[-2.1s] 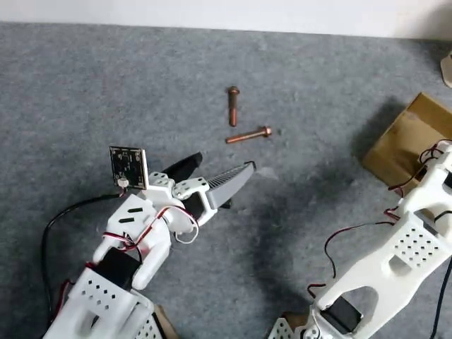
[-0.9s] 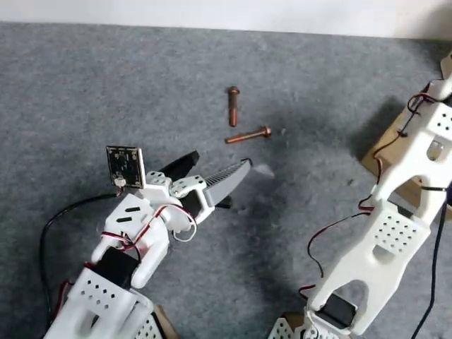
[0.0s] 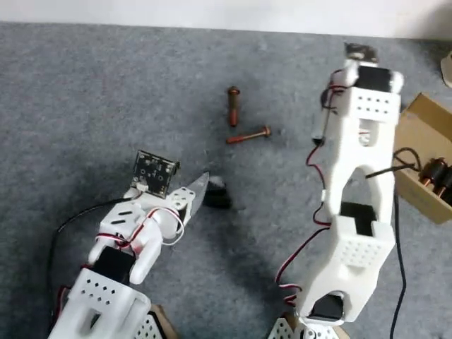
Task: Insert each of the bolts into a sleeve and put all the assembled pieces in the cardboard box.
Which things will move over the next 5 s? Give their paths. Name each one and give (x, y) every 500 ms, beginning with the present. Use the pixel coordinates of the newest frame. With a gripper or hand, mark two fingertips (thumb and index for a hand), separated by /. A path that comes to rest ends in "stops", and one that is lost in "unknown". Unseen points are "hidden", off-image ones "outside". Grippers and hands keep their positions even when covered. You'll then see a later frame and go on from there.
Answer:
copper bolt: (249, 135) (249, 135) (248, 134) (247, 132) (245, 130) (243, 129) (242, 129) (242, 128) (241, 128) (241, 128) (243, 125)
left gripper: (178, 164)/(208, 172) (177, 174)/(205, 183) (178, 172)/(204, 182) stops
right gripper: (338, 136)/(362, 136) (293, 134)/(316, 129) (276, 133)/(297, 123) (271, 125)/(293, 120) (265, 121)/(286, 117) (253, 119)/(274, 113) (260, 114)/(281, 110) (263, 113)/(283, 111) (255, 114)/(275, 113) (247, 116)/(267, 114) (250, 116)/(270, 115)
human hand: outside outside outside (331, 319)/(357, 337) outside outside (300, 320)/(325, 338) (293, 318)/(318, 338) (282, 315)/(305, 338) (271, 311)/(293, 338) (283, 316)/(302, 338)

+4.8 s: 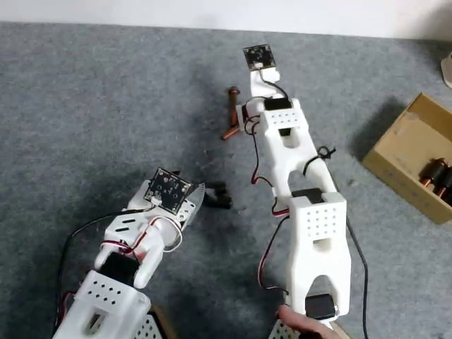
copper bolt: (241, 127) (247, 121) (246, 121) (244, 126) (240, 122) (237, 121) (235, 120) (234, 119) (232, 119) (229, 118) (238, 121)
copper bolt: (233, 106) (233, 106) (233, 106) (233, 106) (232, 106) (231, 106) (230, 106) (230, 106) (229, 106) (227, 105) (222, 105)
right gripper: (247, 116)/(267, 115) (254, 115)/(273, 115) (255, 116)/(274, 116) (251, 114)/(270, 114) (243, 113)/(262, 113) (236, 112)/(255, 113) (234, 110)/(253, 112) (232, 109)/(251, 112) (230, 108)/(249, 111) (225, 109)/(240, 110) (232, 112)/(241, 111)
human hand: (279, 309)/(300, 338) (290, 325)/(304, 338) (292, 321)/(307, 338) (300, 293)/(294, 337) (266, 296)/(273, 337) outside outside outside (264, 314)/(252, 335) (259, 317)/(247, 336) (294, 326)/(278, 337)

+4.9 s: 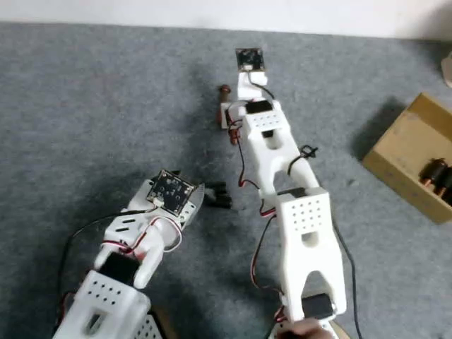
copper bolt: (232, 122) (259, 117) (247, 129) (242, 136) (231, 154) (215, 182) (184, 217) (177, 224) stops
left gripper: (179, 171)/(204, 184) (179, 171)/(204, 184) (179, 171)/(204, 184) (179, 171)/(204, 184) (179, 171)/(204, 184) (178, 171)/(202, 184) (177, 171)/(202, 184) (166, 168)/(185, 178) (152, 163)/(165, 171) (138, 159)/(144, 164) (128, 175)/(133, 178)
right gripper: (226, 113)/(236, 112) (254, 107)/(263, 107) (239, 120)/(249, 117) (234, 127)/(244, 124) (222, 146)/(232, 141) (204, 175)/(213, 169) (200, 182)/(216, 171) (219, 159)/(233, 153) (242, 129)/(254, 133) (266, 99)/(274, 112) (264, 97)/(273, 111)

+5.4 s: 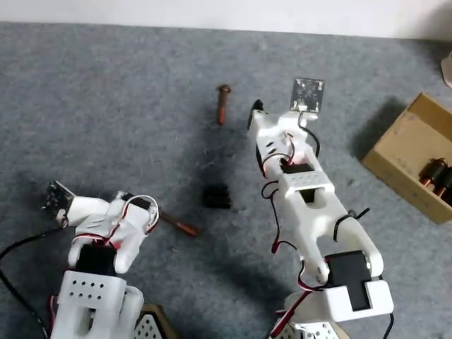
copper bolt: (177, 224) (177, 224) (177, 224) (177, 224) (177, 224) (177, 224) (176, 224) (176, 224) (159, 220) (150, 201) (142, 183)
left gripper: (120, 192)/(127, 194) (125, 202)/(133, 206) (130, 213)/(139, 219) (138, 215)/(150, 222) (147, 216)/(164, 221) (152, 221)/(170, 216) (156, 225)/(169, 212) (160, 225)/(168, 211) (144, 221)/(149, 207) (135, 200)/(141, 188) (128, 179)/(135, 169)
right gripper: (258, 101)/(268, 114) (256, 102)/(265, 115) (253, 102)/(263, 116) (252, 102)/(262, 116) (252, 102)/(262, 116) (252, 102)/(262, 116) (252, 102)/(262, 116) (252, 102)/(262, 116) (252, 102)/(262, 116) (252, 102)/(262, 116) (250, 107)/(263, 117)

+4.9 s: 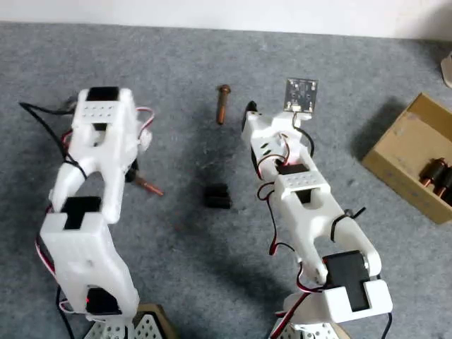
copper bolt: (145, 184) (133, 183) (121, 182) stops
left gripper: (129, 180)/(136, 169) (121, 174)/(129, 167) (114, 169)/(122, 166) stops
right gripper: (252, 102)/(262, 116) (242, 123)/(267, 123) (232, 144)/(272, 129) (221, 158)/(258, 133) (211, 193)/(234, 152) (220, 208)/(228, 176) (219, 210)/(215, 184) (213, 205)/(215, 183) (212, 201)/(216, 182) (216, 200)/(219, 182) (218, 200)/(218, 183)

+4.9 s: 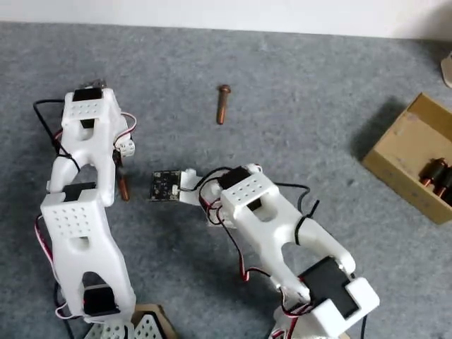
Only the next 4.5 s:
copper bolt: (121, 179) (121, 179) (121, 179) (121, 179) (122, 180) (125, 179) (126, 178) (129, 176) (134, 171) (141, 165)
black sleeve: hidden hidden hidden hidden hidden hidden hidden (208, 186) (203, 187) (196, 189)
left gripper: (114, 167)/(122, 165) (114, 167)/(122, 165) (114, 167)/(122, 165) (114, 168)/(122, 165) (115, 168)/(124, 165) (118, 167)/(127, 165) (118, 166)/(127, 164) (120, 165)/(129, 162) (124, 162)/(132, 157) (127, 160)/(134, 153)
right gripper: (219, 200)/(220, 182) (215, 201)/(213, 185) (215, 201)/(212, 186) (212, 200)/(211, 186) (208, 199)/(212, 184) (205, 198)/(213, 184) (203, 193)/(214, 182) (202, 192)/(214, 180) (198, 194)/(210, 181) (191, 198)/(203, 184)

